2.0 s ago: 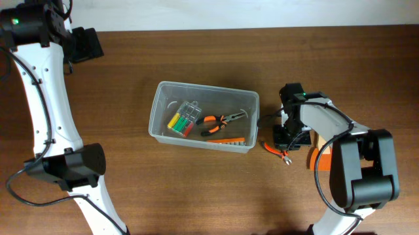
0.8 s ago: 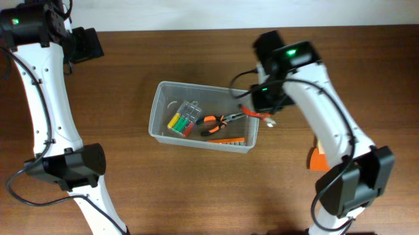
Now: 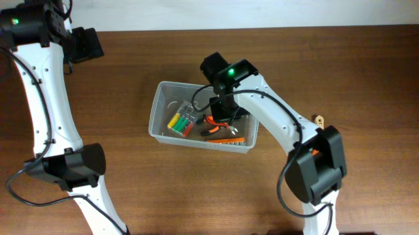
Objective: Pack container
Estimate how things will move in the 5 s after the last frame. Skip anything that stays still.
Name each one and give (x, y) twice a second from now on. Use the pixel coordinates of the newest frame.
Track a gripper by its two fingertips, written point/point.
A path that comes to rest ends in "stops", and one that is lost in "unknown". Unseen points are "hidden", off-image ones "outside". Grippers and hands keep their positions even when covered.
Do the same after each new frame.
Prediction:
orange scraper with wooden handle: (324, 151) (324, 151) (324, 151) (324, 151) (324, 151) (324, 151) (324, 151) (324, 151) (324, 151) (323, 149) (325, 113)
robot's right gripper: (228, 119)/(228, 118) (226, 127)/(233, 125) (256, 107)/(266, 106) (318, 98)/(331, 99) (338, 71)/(358, 72) (323, 122)/(340, 123) (312, 134)/(329, 135) (310, 135)/(328, 135) (311, 138)/(326, 138) (316, 138)/(320, 138) (327, 90)/(330, 90)

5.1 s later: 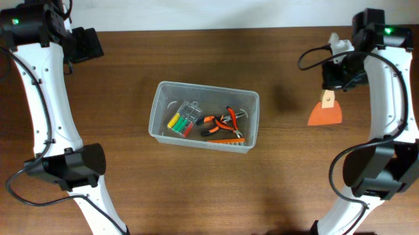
orange scraper with wooden handle: (326, 104) (292, 110) (258, 116) (225, 122) (220, 130) (217, 134) stops
robot's right gripper: (323, 87)/(326, 86) (252, 89)/(254, 88) (212, 104)/(213, 102) (212, 114)/(213, 112) (210, 127)/(213, 122) (209, 129)/(215, 121) (276, 76)/(299, 74) (299, 77)/(332, 81) (300, 77)/(332, 80) (347, 75)/(397, 79) (352, 107)/(404, 110)

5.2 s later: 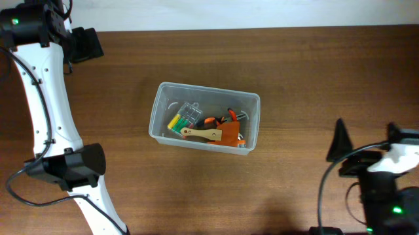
robot's left gripper: (59, 63)/(96, 52) (59, 63)/(96, 52) (59, 63)/(96, 52) (59, 63)/(96, 52) (59, 63)/(96, 52) (59, 63)/(96, 52) (51, 62)/(90, 50) outside/(28, 54) (12, 137)/(64, 116) (63, 156)/(103, 142) (84, 167)/(119, 155)
robot's right gripper: (336, 120)/(383, 123) (312, 138)/(350, 140) (305, 144)/(340, 145) stops

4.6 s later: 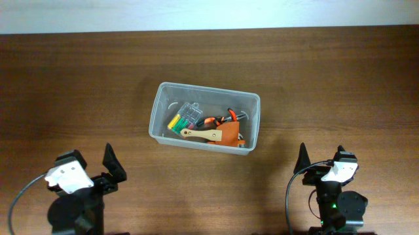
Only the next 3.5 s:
robot's left gripper: (69, 158)/(107, 145) (87, 169)/(120, 157) (92, 173)/(125, 162) (91, 170)/(126, 165) (99, 167)/(134, 165) stops
robot's right gripper: (303, 144)/(337, 146) (303, 144)/(337, 146) (303, 144)/(337, 146) (303, 144)/(337, 146) (303, 144)/(337, 146) (303, 144)/(337, 146) (303, 144)/(337, 146) (293, 146)/(326, 145)

